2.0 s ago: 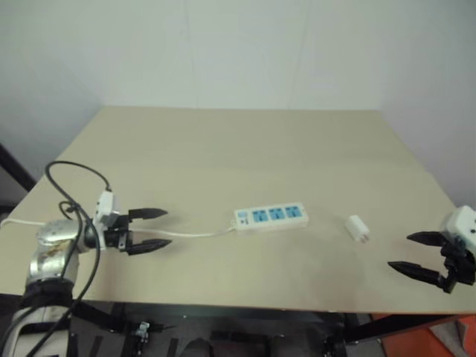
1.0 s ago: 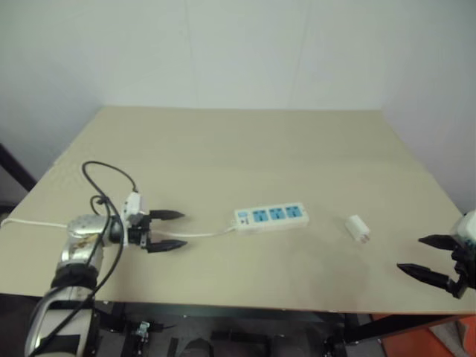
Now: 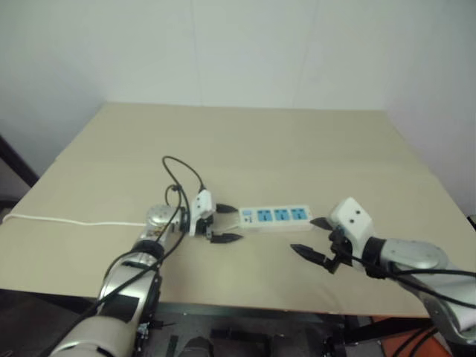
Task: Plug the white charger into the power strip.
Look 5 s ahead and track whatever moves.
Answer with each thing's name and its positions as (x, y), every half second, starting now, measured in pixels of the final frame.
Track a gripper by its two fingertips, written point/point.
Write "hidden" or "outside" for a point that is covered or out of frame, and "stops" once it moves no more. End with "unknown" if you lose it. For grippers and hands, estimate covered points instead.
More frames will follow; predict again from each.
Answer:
white power strip with blue sockets: (275, 219) (277, 222) (277, 224) (269, 226) (262, 227) (260, 231) (261, 231) (263, 232) (264, 234) stops
left gripper: (239, 210)/(243, 237) (243, 207)/(251, 232) (248, 207)/(253, 233) (236, 216)/(242, 240) (228, 218)/(234, 241) (230, 219)/(236, 247) (232, 220)/(236, 247) (235, 220)/(238, 244) stops
right gripper: (309, 222)/(290, 245) (309, 223)/(288, 246) (313, 224)/(291, 246) (311, 226)/(290, 248) (308, 230)/(288, 251) (307, 232)/(286, 253) (308, 233)/(287, 253) (310, 228)/(291, 248) (326, 201)/(319, 209) (335, 201)/(331, 207) (341, 213)/(337, 219)

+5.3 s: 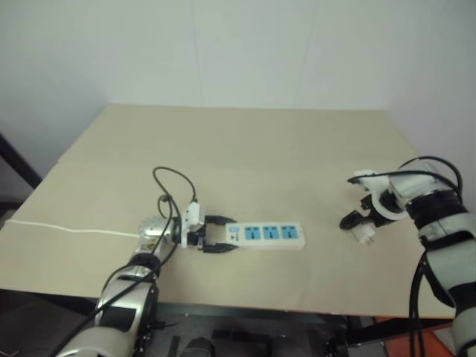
white power strip with blue sockets: (265, 235) (265, 236) (265, 238) (265, 239) (265, 240) (265, 241) (265, 243) (267, 245) stops
white charger: (361, 230) (328, 224) (284, 216) (251, 210) (251, 214) (252, 218) (252, 223) (255, 227) (256, 228) stops
right gripper: (344, 220)/(340, 227) (317, 212)/(311, 219) (278, 204)/(271, 210) (249, 197)/(242, 203) (248, 201)/(242, 209) (248, 206)/(243, 215) (247, 211)/(243, 220) (250, 215)/(246, 224) (252, 217)/(248, 227) (251, 219)/(247, 231) (251, 217)/(247, 233)

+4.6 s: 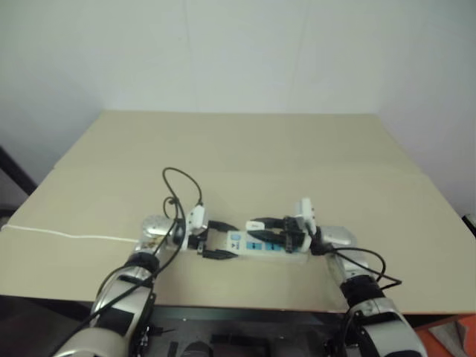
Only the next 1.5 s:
right gripper: (250, 220)/(247, 232) (251, 217)/(247, 233) (253, 213)/(246, 235) (255, 211)/(247, 236)

